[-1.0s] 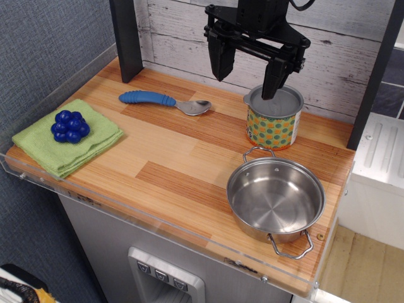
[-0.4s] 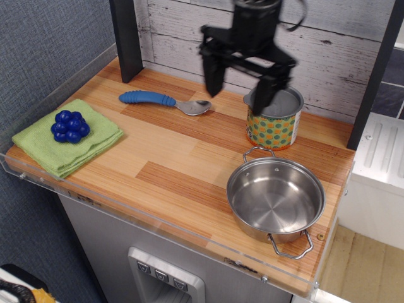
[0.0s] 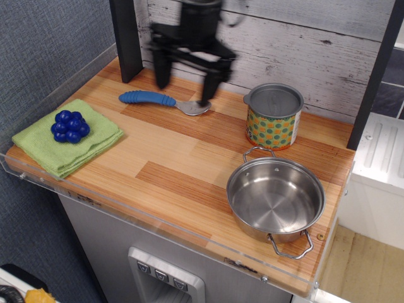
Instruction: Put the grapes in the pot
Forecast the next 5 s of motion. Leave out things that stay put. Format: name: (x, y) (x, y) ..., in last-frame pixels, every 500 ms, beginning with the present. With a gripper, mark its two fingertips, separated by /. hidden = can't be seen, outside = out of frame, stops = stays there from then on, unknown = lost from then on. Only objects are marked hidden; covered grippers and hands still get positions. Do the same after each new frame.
blue toy grapes: (70, 127) (70, 127) (70, 127) (70, 127) (70, 127) (74, 125) (91, 114) (108, 103) (126, 92) (176, 118) (227, 144)
black robot gripper: (162, 88)/(203, 106) (74, 91)/(119, 103) (27, 110)/(73, 118) (33, 128)/(79, 130) (35, 128)/(81, 127) (44, 128)/(88, 126) (65, 115)/(105, 116) (85, 103)/(121, 106) (106, 90)/(137, 97) (157, 115)/(187, 125) (208, 139)/(238, 153)

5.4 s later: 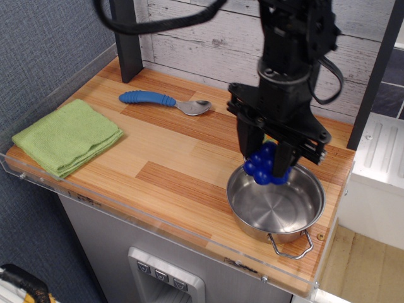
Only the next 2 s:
blue toy grapes: (267, 164) (272, 183) (273, 196) (275, 209) (276, 211)
black robot gripper: (249, 158)/(278, 176) (254, 175)/(284, 195) (256, 188)/(285, 208) (246, 190)/(287, 219) (231, 154)/(280, 184)

